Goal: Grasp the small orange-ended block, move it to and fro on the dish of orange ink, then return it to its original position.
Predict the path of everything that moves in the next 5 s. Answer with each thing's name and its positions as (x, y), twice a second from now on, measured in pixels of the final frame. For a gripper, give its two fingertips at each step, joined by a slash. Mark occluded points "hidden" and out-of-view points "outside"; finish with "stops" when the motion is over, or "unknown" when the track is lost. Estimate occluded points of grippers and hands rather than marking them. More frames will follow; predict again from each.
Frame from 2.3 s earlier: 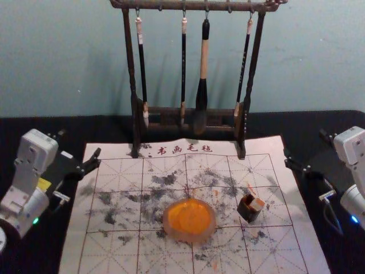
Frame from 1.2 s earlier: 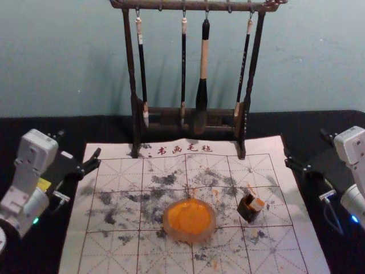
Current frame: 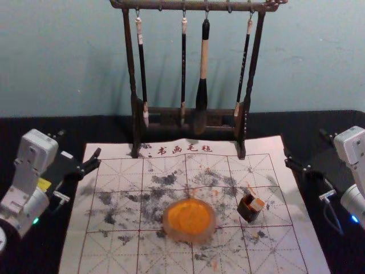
robot's right gripper: (287, 149)/(320, 131) (287, 149)/(320, 131) (288, 146)/(321, 128) (289, 159)/(320, 136) (284, 193)/(308, 162) (269, 209)/(290, 177) (256, 216)/(275, 185) (250, 213)/(269, 184) (249, 214)/(268, 186) stops

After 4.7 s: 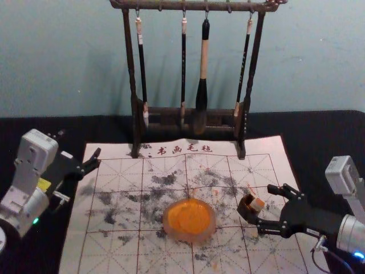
small orange-ended block: (254, 208) (254, 208) (254, 207) (255, 206) (255, 206) (255, 206) (255, 206) (257, 204) (260, 194) (244, 190) (219, 205)
robot's right gripper: (250, 215)/(269, 187) (251, 212)/(266, 189) (255, 205)/(262, 195) (259, 202)/(262, 199) (259, 202)/(262, 199) (259, 202)/(262, 199) (258, 203)/(261, 200) (260, 202)/(263, 199) (267, 188)/(270, 185) (247, 183)/(249, 179) (218, 205)/(219, 200)

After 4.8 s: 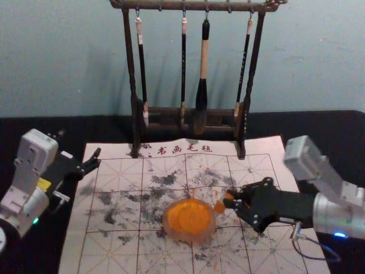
small orange-ended block: (224, 203) (212, 209) (201, 214) (197, 217) (194, 214) (197, 209) (201, 209) (199, 215) (192, 218) (190, 211) (197, 204)
robot's right gripper: (226, 199)/(228, 195) (210, 209)/(211, 205) (202, 209)/(203, 205) (197, 211)/(198, 206) (193, 210)/(194, 205) (195, 202)/(196, 198) (202, 202)/(203, 198) (199, 214)/(200, 210) (190, 217)/(191, 213) (189, 207)/(190, 202) (197, 197)/(199, 193)

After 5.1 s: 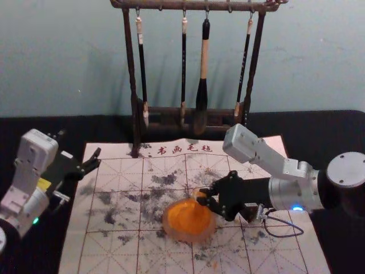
small orange-ended block: (199, 203) (203, 210) (195, 217) (190, 211) (195, 206) (195, 210) (192, 216) (192, 216) (196, 205) (198, 211) (200, 216)
robot's right gripper: (200, 198)/(201, 193) (203, 204)/(205, 200) (195, 213)/(196, 208) (189, 206)/(190, 202) (194, 199)/(195, 195) (203, 204)/(204, 200) (196, 216)/(197, 212) (190, 211)/(191, 207) (196, 199)/(197, 195) (204, 200)/(205, 197) (200, 211)/(201, 207)

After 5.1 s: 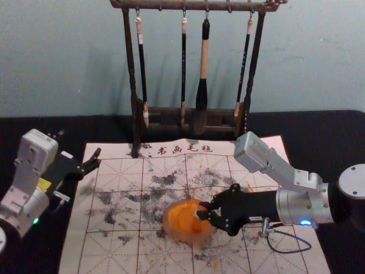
small orange-ended block: (199, 217) (203, 204) (232, 194) (249, 194) (266, 195) (260, 198) (255, 201) (250, 203) stops
robot's right gripper: (199, 211)/(200, 207) (204, 199)/(205, 195) (234, 187)/(236, 183) (264, 186)/(266, 182) (269, 189)/(270, 185) (262, 193)/(264, 189) (254, 196)/(256, 192) (250, 198)/(252, 194) (250, 197)/(252, 194) (250, 197)/(252, 193) (246, 202)/(252, 188)

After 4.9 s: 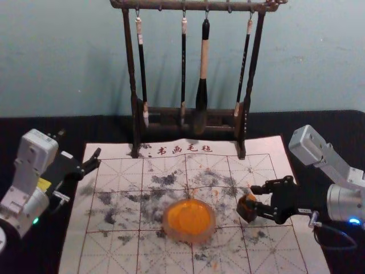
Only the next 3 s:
robot's right gripper: (247, 200)/(252, 190) (243, 208)/(255, 183) (243, 210)/(257, 178) (267, 158)/(294, 133) (292, 184)/(321, 162) stops

